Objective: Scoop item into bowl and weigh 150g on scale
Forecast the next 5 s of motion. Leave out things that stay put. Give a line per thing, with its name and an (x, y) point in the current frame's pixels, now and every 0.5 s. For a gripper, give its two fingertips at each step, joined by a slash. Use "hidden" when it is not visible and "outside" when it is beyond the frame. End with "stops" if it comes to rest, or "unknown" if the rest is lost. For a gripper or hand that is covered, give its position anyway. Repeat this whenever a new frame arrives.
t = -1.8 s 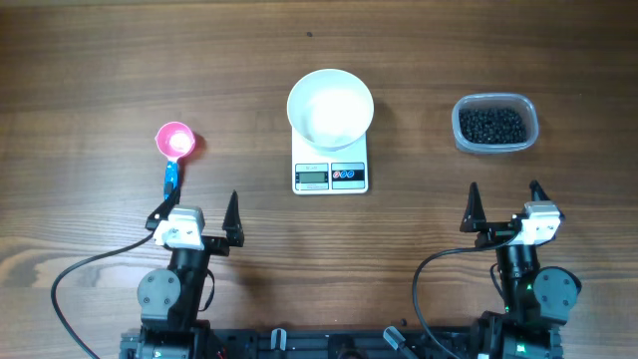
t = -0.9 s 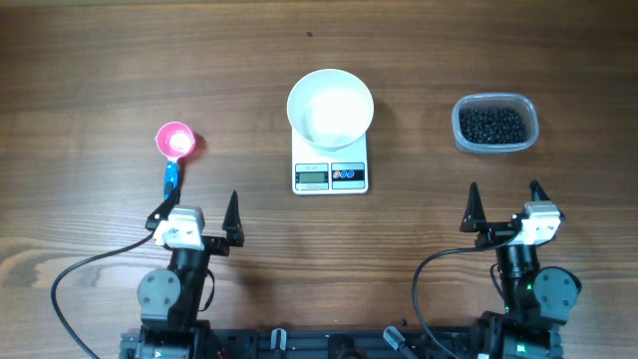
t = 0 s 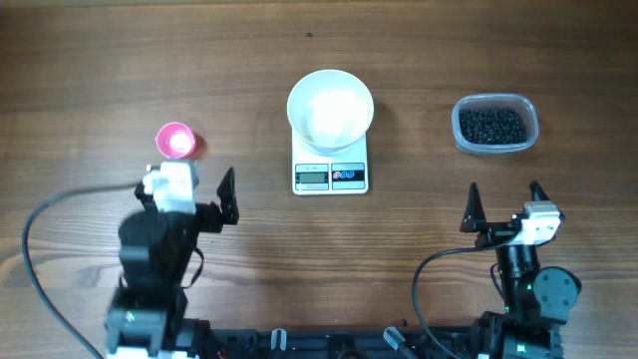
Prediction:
pink scoop with blue handle: (174, 157) (174, 157) (181, 153) (213, 137) (245, 120) (271, 116) (295, 115) (352, 113) (416, 111) (480, 109) (482, 112)
robot's left gripper: (176, 166)/(231, 171) (163, 134)/(206, 127) (149, 143)/(172, 135) (163, 115)/(163, 115) (232, 124)/(233, 124) (273, 120)/(273, 119) (279, 125)/(280, 125) (290, 129)/(290, 127) (274, 127)/(295, 98) (345, 181)/(345, 181) (340, 172)/(340, 172)
robot's right gripper: (474, 184)/(531, 182) (474, 184)/(531, 182) (474, 184)/(531, 182) (474, 184)/(531, 182) (446, 191)/(488, 175) (371, 108)/(396, 106) (312, 122)/(333, 124) (318, 123)/(323, 123) (385, 105)/(387, 105) (493, 117)/(494, 118) (493, 119)/(495, 120)

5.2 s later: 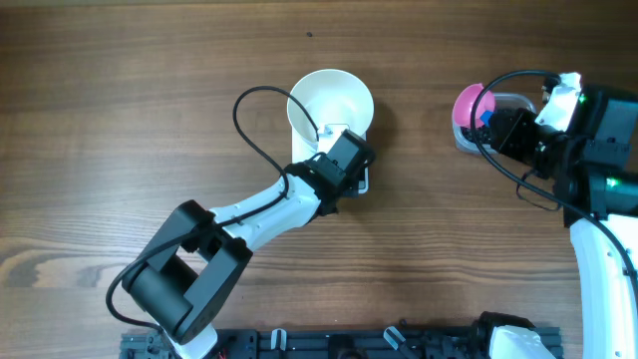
pink scoop with blue handle: (482, 113) (482, 113) (482, 113) (482, 113) (483, 114) (488, 120) (493, 126) stops
robot's left gripper: (339, 169)/(339, 169) (336, 170)/(336, 170) (338, 172)/(338, 172) (339, 175)/(339, 175) (332, 170)/(332, 170) (280, 143)/(280, 143) (274, 139)/(274, 139) (253, 130)/(253, 130) (245, 125)/(245, 125) (264, 144)/(268, 150) (257, 127)/(279, 171)
robot's right gripper: (493, 120)/(495, 120) (493, 120)/(495, 120) (494, 120)/(495, 120) (494, 120)/(495, 120) (494, 119)/(495, 120) (499, 120)/(500, 121) (500, 132)/(501, 133) (505, 123)/(507, 124) (505, 123)/(507, 124) (504, 128)/(506, 128) (503, 129)/(505, 130)

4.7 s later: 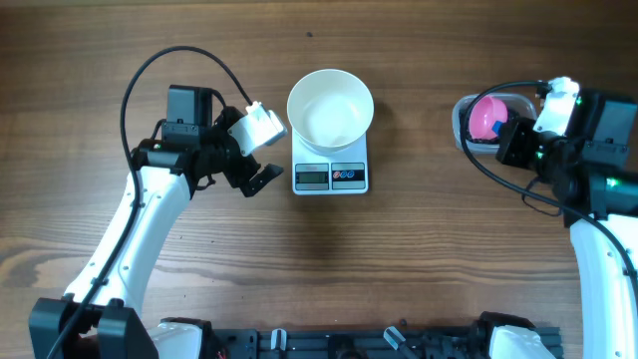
pink scoop with blue handle: (495, 124) (496, 122) (498, 121) (505, 121) (519, 114) (513, 118) (507, 123) (500, 126) (485, 113) (428, 95) (372, 88)
robot's left gripper: (256, 128)/(281, 170) (251, 124)/(271, 169) (246, 123)/(264, 168) stops
robot's right gripper: (503, 129)/(505, 130) (503, 129)/(505, 129) (504, 127)/(506, 127) (517, 119)/(519, 119) (529, 115)/(531, 116) (524, 116)/(526, 116) (497, 125)/(498, 125) (513, 129)/(515, 129) (531, 124)/(531, 124) (448, 103)/(449, 103) (374, 87)/(376, 87)

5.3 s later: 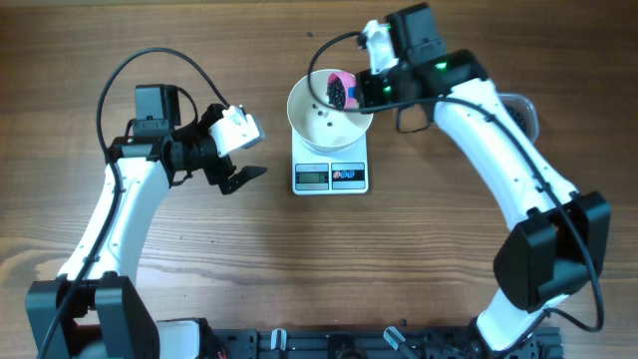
pink scoop with blue handle: (352, 91) (339, 82) (399, 70) (512, 82) (528, 117) (502, 122) (503, 125) (491, 115) (415, 100) (358, 87) (368, 74)
robot's right gripper: (357, 93)/(358, 92) (348, 92)/(350, 91) (380, 72)/(382, 71) (551, 99)/(553, 99) (531, 119)/(533, 119) (492, 127)/(493, 127) (517, 126)/(518, 127) (533, 122)/(534, 123) (421, 83)/(422, 84) (357, 90)/(358, 90) (353, 86)/(354, 85)

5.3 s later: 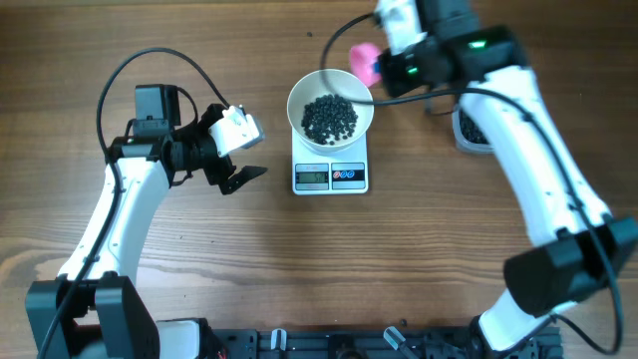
pink scoop with blue handle: (374, 65) (481, 81) (525, 119) (513, 124) (490, 122) (466, 108) (416, 95) (356, 85) (370, 69) (490, 86) (513, 115)
robot's right gripper: (384, 68)/(386, 67) (506, 81)/(508, 82) (537, 118)/(539, 118) (508, 134)/(510, 134) (506, 133)/(508, 133) (536, 128)/(537, 129) (425, 87)/(426, 87) (357, 96)/(359, 95) (363, 86)/(365, 85) (530, 84)/(531, 84) (520, 127)/(522, 127)

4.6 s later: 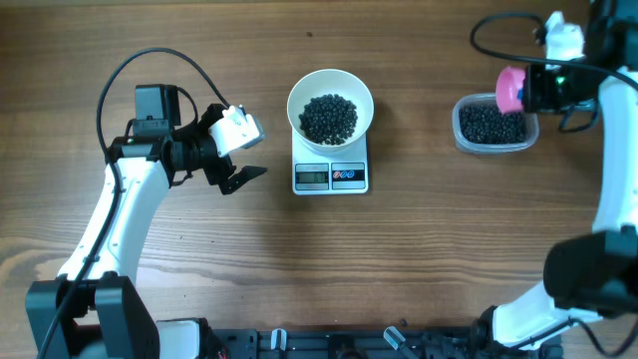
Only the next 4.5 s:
pink scoop with blue handle: (519, 91) (511, 121) (496, 125) (514, 121) (484, 106) (416, 85) (382, 82) (348, 80) (449, 71) (503, 101)
robot's right gripper: (526, 101)/(528, 101) (518, 126)/(520, 126) (490, 136)/(491, 136) (523, 131)/(524, 131) (527, 119)/(528, 120) (431, 98)/(432, 98) (364, 105)/(366, 104) (354, 95)/(356, 94) (426, 62)/(428, 62) (515, 124)/(517, 124)

